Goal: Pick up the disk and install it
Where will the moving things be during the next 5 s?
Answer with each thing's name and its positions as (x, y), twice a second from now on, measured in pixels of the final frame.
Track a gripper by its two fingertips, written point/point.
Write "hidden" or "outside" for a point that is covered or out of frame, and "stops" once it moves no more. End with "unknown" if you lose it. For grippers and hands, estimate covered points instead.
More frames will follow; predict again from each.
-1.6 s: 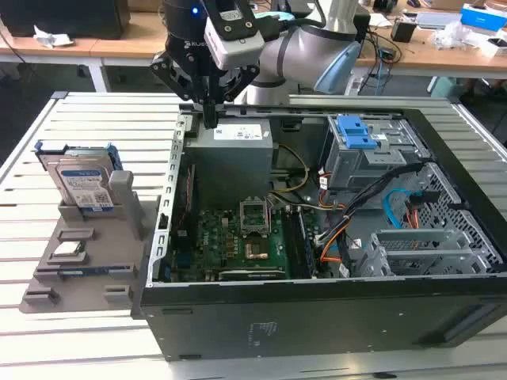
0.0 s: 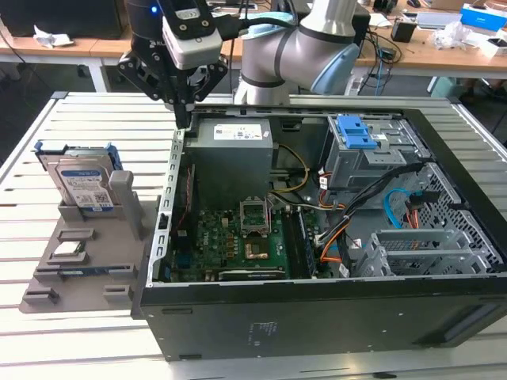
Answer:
black robot gripper: (181, 127)/(185, 127) (174, 128)/(179, 127) (168, 128)/(172, 127) (161, 128)/(165, 127) (152, 128)/(157, 127) (143, 128)/(148, 127) (135, 128)/(139, 127) (130, 128)/(135, 127) (125, 128)/(130, 127) (120, 128)/(124, 127) (112, 128)/(116, 127)

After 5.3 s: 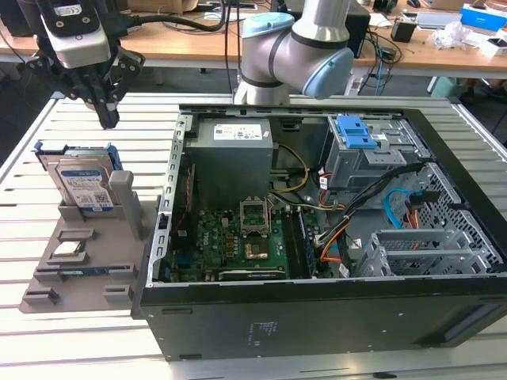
black robot gripper: (107, 128)/(112, 127) (101, 128)/(106, 127) (95, 128)/(100, 127) (89, 128)/(94, 127) (82, 128)/(87, 127) (74, 128)/(79, 127) (66, 128)/(71, 127) (58, 128)/(63, 127) (48, 128)/(53, 127) (39, 128)/(44, 127) (33, 128)/(38, 127)

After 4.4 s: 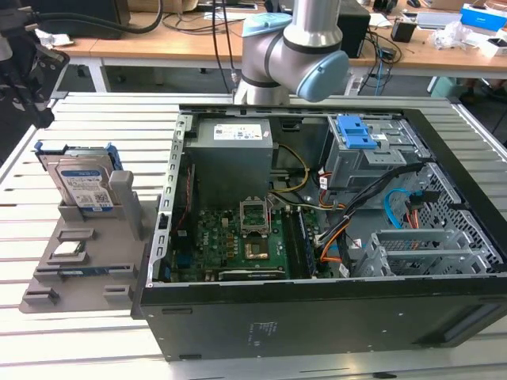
black robot gripper: (40, 128)/(45, 127) (34, 128)/(39, 127) (28, 128)/(33, 127) (22, 128)/(27, 127) stops

